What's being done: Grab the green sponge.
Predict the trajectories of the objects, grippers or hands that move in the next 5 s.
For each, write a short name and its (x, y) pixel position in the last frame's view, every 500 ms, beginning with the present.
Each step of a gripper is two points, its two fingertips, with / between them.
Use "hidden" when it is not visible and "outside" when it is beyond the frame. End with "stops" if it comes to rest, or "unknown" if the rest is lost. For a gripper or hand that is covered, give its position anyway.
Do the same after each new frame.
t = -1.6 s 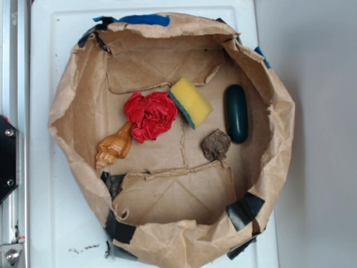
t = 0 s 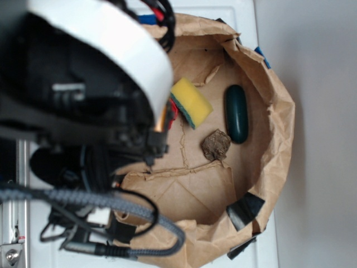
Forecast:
black robot gripper: (84, 120)/(159, 123) (108, 106)/(174, 110) (132, 92)/(188, 97) (153, 82)/(201, 88) (161, 89)/(205, 98) (169, 96)/(210, 107) (178, 97)/(219, 108) (182, 97)/(223, 109) (152, 100)/(195, 113) (163, 82)/(207, 95) (170, 86)/(213, 99)

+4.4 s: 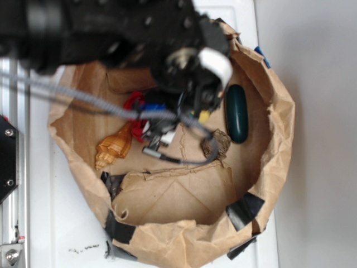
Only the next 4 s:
black robot gripper: (162, 81)/(205, 94) (169, 85)/(212, 98) (176, 89)/(218, 103) (180, 93)/(221, 106) (182, 97)/(222, 109) (184, 100)/(222, 111) (184, 100)/(219, 112) (183, 100)/(217, 112) (185, 102)/(212, 112)

